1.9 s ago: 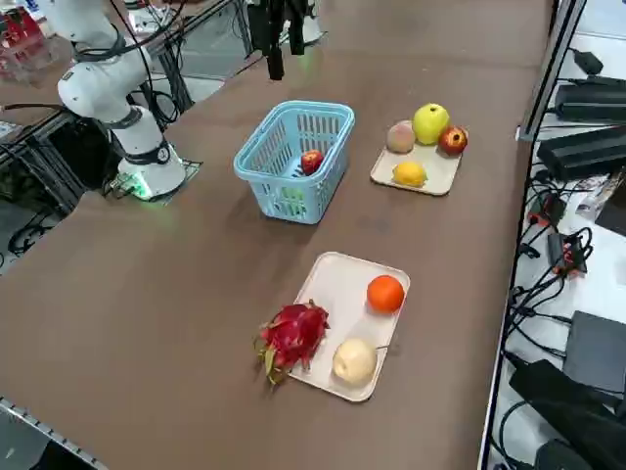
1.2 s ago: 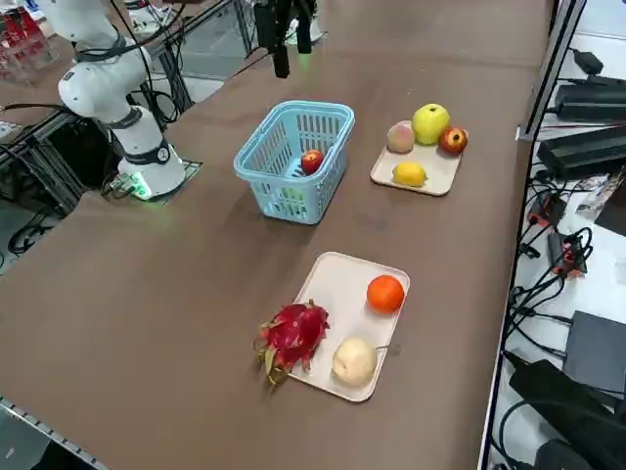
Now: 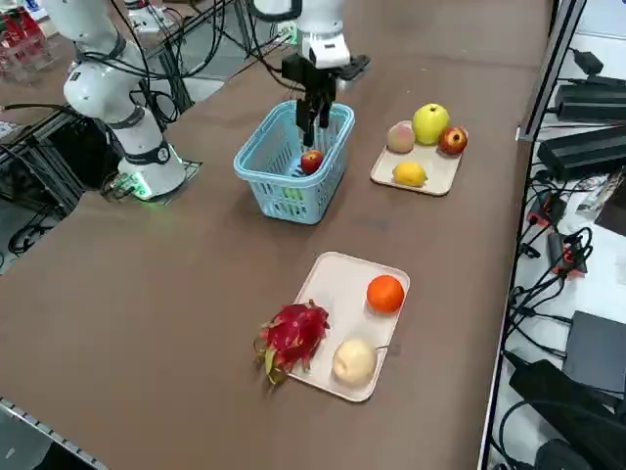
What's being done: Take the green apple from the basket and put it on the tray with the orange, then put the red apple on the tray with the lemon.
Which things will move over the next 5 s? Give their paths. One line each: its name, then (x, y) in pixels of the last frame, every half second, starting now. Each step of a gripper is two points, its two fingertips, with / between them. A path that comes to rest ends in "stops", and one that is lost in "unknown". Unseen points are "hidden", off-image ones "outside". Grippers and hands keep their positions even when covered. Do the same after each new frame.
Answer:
gripper: (308, 145)/(324, 128) (291, 148)/(308, 132) (287, 162)/(303, 143) (286, 172)/(300, 153) (284, 184)/(297, 164) (290, 192)/(302, 171) (292, 197)/(304, 177) (289, 201)/(301, 180) (289, 204)/(301, 183) (290, 205)/(300, 187) (296, 198)/(305, 184)

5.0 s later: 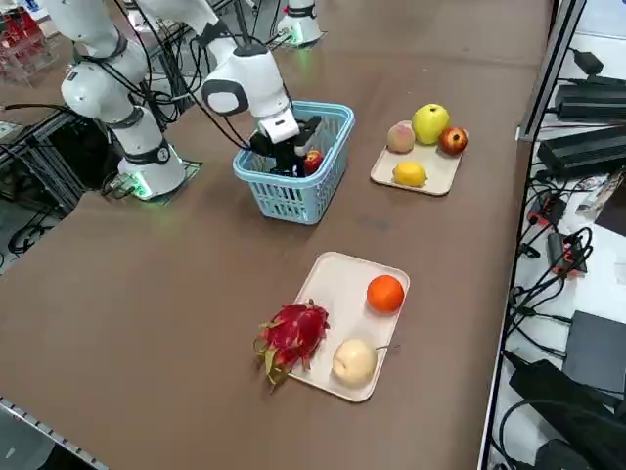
green apple: (292, 196) (291, 166) (289, 136) (301, 157) (328, 229) (334, 251) (339, 273) (342, 284) stops
gripper: (296, 198)/(305, 184) (290, 173)/(301, 160) (280, 130)/(295, 118) (291, 156)/(307, 142) (326, 235)/(338, 217) (331, 278)/(341, 257) (336, 287)/(347, 262) (341, 277)/(354, 248) (331, 194)/(347, 165) (313, 132)/(332, 107) (312, 128)/(331, 107)

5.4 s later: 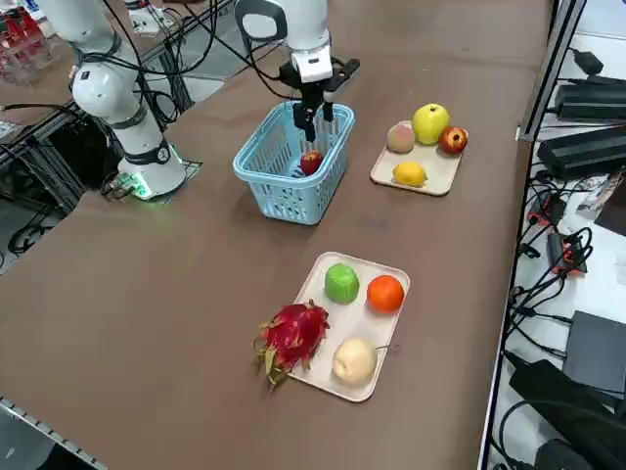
red apple: (312, 163) (312, 163) (312, 163) (312, 163) (312, 163) (311, 163) (310, 162) (310, 162) (313, 146) (321, 115) (329, 84)
gripper: (311, 140)/(329, 121) (310, 149)/(328, 131) (309, 159)/(327, 141) (306, 167)/(324, 149) (305, 169)/(323, 152) (306, 172)/(324, 155) (305, 174)/(323, 158) (306, 175)/(323, 160) (298, 164)/(315, 150) (288, 127)/(307, 112) (323, 94)/(343, 79)

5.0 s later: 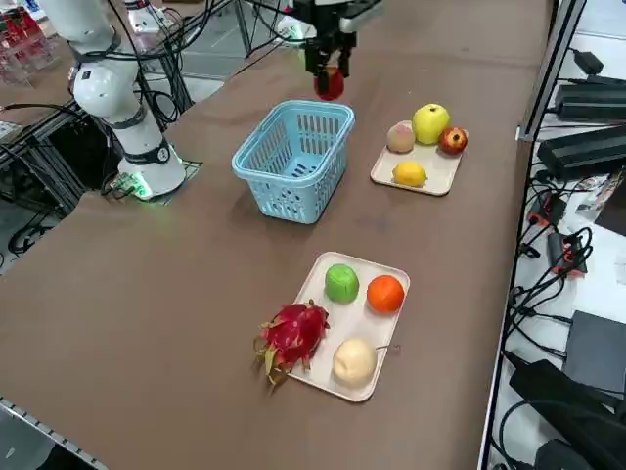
red apple: (329, 84) (369, 111) (403, 134) (410, 142) (411, 147) (412, 152) (413, 156) stops
gripper: (323, 94)/(343, 79) (376, 113)/(394, 99) (398, 145)/(416, 130) (406, 152)/(424, 137) (406, 159)/(424, 144) (406, 158)/(425, 142) (407, 157)/(427, 140) (407, 145)/(429, 129) (394, 117)/(416, 98) (370, 106)/(388, 83) (345, 84)/(362, 58)

